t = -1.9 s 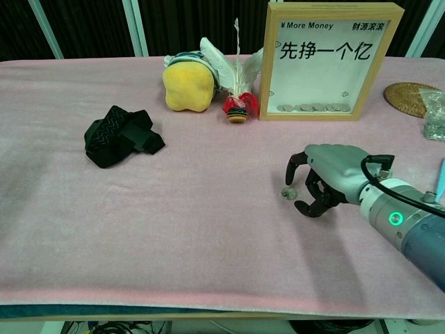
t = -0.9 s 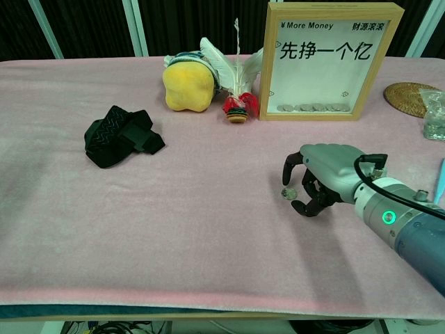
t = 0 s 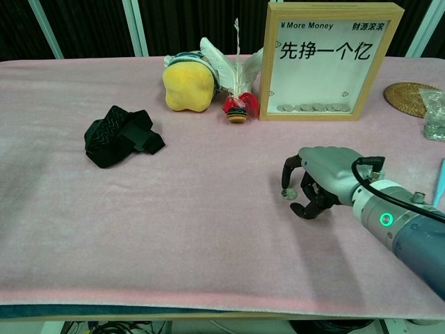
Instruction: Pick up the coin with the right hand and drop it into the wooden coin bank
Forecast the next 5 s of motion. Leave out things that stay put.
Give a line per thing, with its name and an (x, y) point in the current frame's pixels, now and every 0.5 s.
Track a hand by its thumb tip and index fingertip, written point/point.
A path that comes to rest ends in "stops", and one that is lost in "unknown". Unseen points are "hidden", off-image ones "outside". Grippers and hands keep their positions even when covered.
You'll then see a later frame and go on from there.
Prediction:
right robot hand: (291, 205)/(285, 188) (292, 206)/(285, 190) (292, 205)/(286, 190) (291, 204)/(286, 191) (292, 200)/(286, 191) (289, 198)/(286, 191) (287, 194)/(283, 187) (286, 192)/(285, 187) (286, 190)/(285, 186) (284, 188)/(284, 184) (284, 187)/(284, 183)

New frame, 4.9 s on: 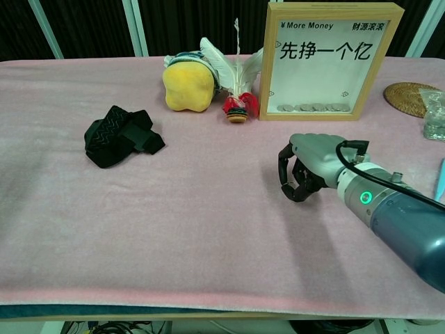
silver coin: (289, 186) (289, 186) (291, 162) (319, 69) hidden hidden hidden hidden (328, 0) (331, 3) hidden
right robot hand: (284, 186)/(284, 183) (283, 187)/(283, 184) (284, 164)/(284, 160) (312, 72)/(311, 68) outside outside outside outside outside (332, 3)/(330, 0) outside

